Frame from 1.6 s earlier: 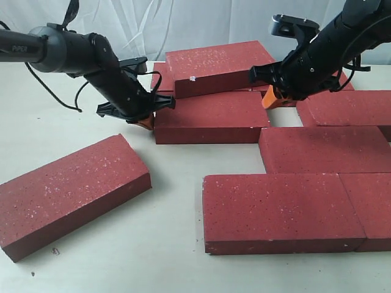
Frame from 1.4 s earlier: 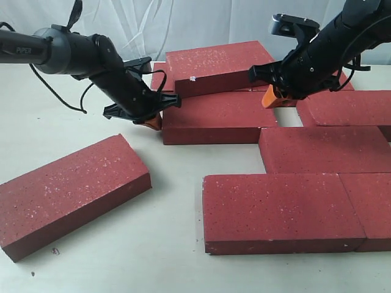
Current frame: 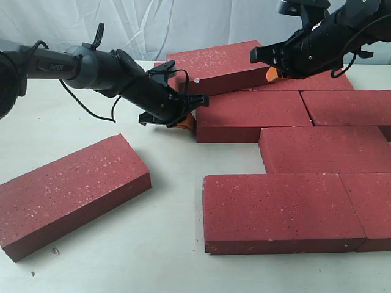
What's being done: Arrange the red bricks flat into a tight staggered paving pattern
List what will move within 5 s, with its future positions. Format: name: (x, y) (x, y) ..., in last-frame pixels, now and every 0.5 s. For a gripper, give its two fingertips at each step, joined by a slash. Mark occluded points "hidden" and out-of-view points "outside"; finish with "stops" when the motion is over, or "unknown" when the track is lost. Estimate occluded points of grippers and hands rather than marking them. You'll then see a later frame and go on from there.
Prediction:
speckled red brick: (69, 194) (69, 194) (69, 194) (69, 194) (69, 194) (69, 194) (69, 194) (71, 192) (84, 183) (108, 171) (126, 163)
robot's left gripper: (200, 129)/(201, 129) (204, 128)/(204, 128) (175, 109)/(175, 109) (136, 81)/(136, 81) (11, 86)/(11, 86) outside outside outside (17, 192)/(17, 192) (49, 167)/(49, 167) (51, 149)/(51, 149)
robot's right gripper: (271, 78)/(271, 78) (272, 73)/(272, 73) (270, 86)/(270, 86) (272, 109)/(272, 109) (280, 116)/(280, 116) (196, 142)/(196, 142) (141, 138)/(141, 138) (149, 156)/(149, 156) (157, 169)/(157, 169) (184, 163)/(184, 163) (211, 148)/(211, 148)

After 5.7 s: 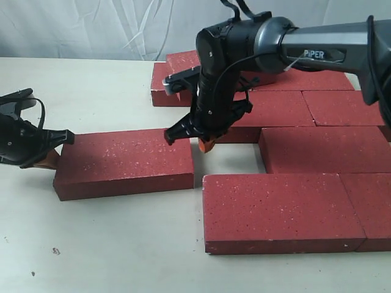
speckled red brick: (126, 163) (130, 165) (135, 163) (136, 163) (135, 163) (137, 162) (139, 161) (139, 160) (137, 157) (136, 155) (140, 152)
robot's left gripper: (64, 165)/(64, 165) (68, 168)/(68, 167) (77, 162)/(78, 162) (74, 161)/(74, 161) (72, 163)/(72, 163) (75, 164)/(75, 164) (76, 167)/(77, 167) (85, 167)/(85, 167) (83, 167)/(83, 167) (82, 167)/(83, 167) (90, 167)/(90, 167)
robot's right gripper: (204, 149)/(204, 149) (199, 160)/(199, 160) (210, 149)/(210, 149) (218, 120)/(218, 120) (194, 162)/(194, 162) (186, 194)/(186, 194) (189, 188)/(189, 188) (205, 123)/(205, 123) (208, 146)/(208, 146) (200, 138)/(200, 138) (209, 141)/(209, 141)

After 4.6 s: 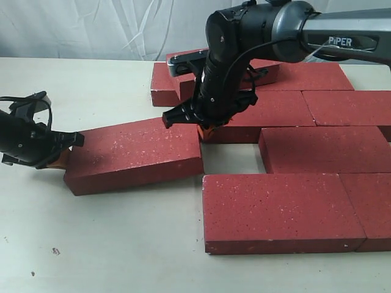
speckled red brick: (136, 155) (141, 151) (138, 162) (138, 162) (138, 162) (131, 163) (135, 160) (137, 158) (134, 157) (134, 164) (136, 164)
robot's left gripper: (82, 167)/(83, 167) (90, 167)/(90, 167) (71, 169)/(71, 169) (74, 165)/(75, 165) (76, 158)/(76, 158) (76, 150)/(76, 150) (86, 148)/(86, 148) (88, 146)/(88, 146) (78, 144)/(79, 144) (60, 159)/(61, 159) (78, 169)/(78, 169)
robot's right gripper: (200, 138)/(200, 138) (210, 146)/(210, 146) (223, 125)/(223, 125) (216, 131)/(216, 131) (215, 131)/(215, 131) (198, 145)/(198, 145) (202, 139)/(202, 139) (208, 130)/(208, 130) (209, 116)/(209, 116) (209, 123)/(209, 123) (184, 153)/(184, 153)

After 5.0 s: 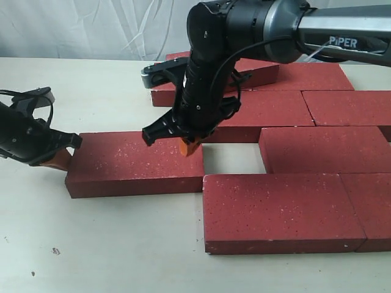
speckled red brick: (136, 164) (137, 161) (138, 161) (154, 161) (180, 160) (200, 158) (205, 158) stops
robot's left gripper: (78, 169)/(78, 169) (78, 167)/(79, 167) (78, 167)/(79, 167) (94, 164)/(94, 164) (119, 167)/(119, 167) (149, 162)/(149, 162) (148, 164)/(148, 164) (127, 161)/(128, 161) (127, 108)/(127, 108) (144, 69)/(144, 69) (156, 68)/(157, 68)
robot's right gripper: (184, 153)/(184, 153) (175, 184)/(175, 184) (184, 194)/(184, 194) (173, 150)/(173, 150) (184, 117)/(184, 117) (181, 113)/(181, 113) (181, 113)/(181, 113) (205, 112)/(205, 112) (261, 88)/(261, 88) (286, 49)/(286, 49) (285, 40)/(285, 40)

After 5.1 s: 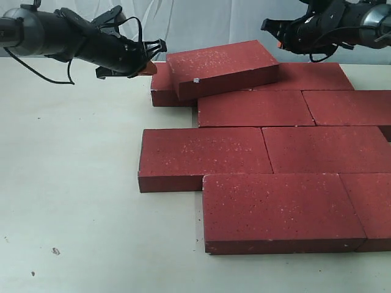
red brick with white chip: (222, 70) (214, 69) (166, 38) (103, 41) (80, 64) (80, 96) (84, 108) (88, 111) (91, 115) (97, 116) (105, 116)
robot's left gripper: (158, 71)/(159, 71) (168, 76)/(168, 76) (119, 40)/(119, 40) (53, 22)/(53, 22) (30, 50)/(30, 50) (34, 86)/(34, 86) (40, 105)/(40, 105) (42, 111)/(42, 111) (46, 119)/(46, 119) (49, 113)/(50, 113) (50, 120)/(51, 120)
robot's right gripper: (283, 46)/(283, 46) (261, 57)/(261, 57) (223, 30)/(223, 30) (172, 48)/(172, 48) (143, 67)/(143, 67) (141, 98)/(141, 98) (142, 101)/(142, 101) (147, 109)/(147, 109) (155, 109)/(155, 109) (160, 110)/(160, 110) (180, 106)/(180, 106)

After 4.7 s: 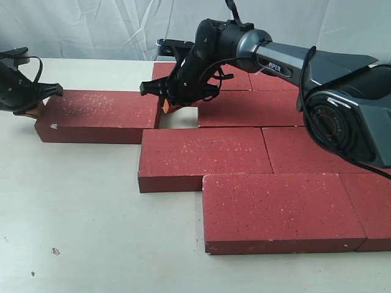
red brick with white chip: (99, 117) (109, 116) (119, 116) (128, 116) (137, 116) (141, 117) stops
robot's left gripper: (51, 117)/(51, 117) (51, 121)/(51, 121) (59, 119)/(59, 119) (82, 119)/(82, 119) (94, 118)/(94, 118) (73, 123)/(73, 123) (61, 103)/(61, 103) (44, 114)/(44, 114) (20, 118)/(20, 118) (51, 104)/(51, 104) (61, 104)/(61, 104)
robot's right gripper: (167, 111)/(167, 111) (182, 105)/(182, 105) (183, 107)/(183, 107) (186, 109)/(186, 109) (196, 76)/(196, 76) (201, 82)/(201, 82) (206, 94)/(206, 94) (178, 99)/(178, 99) (164, 105)/(164, 105) (217, 102)/(217, 102) (292, 90)/(292, 90)

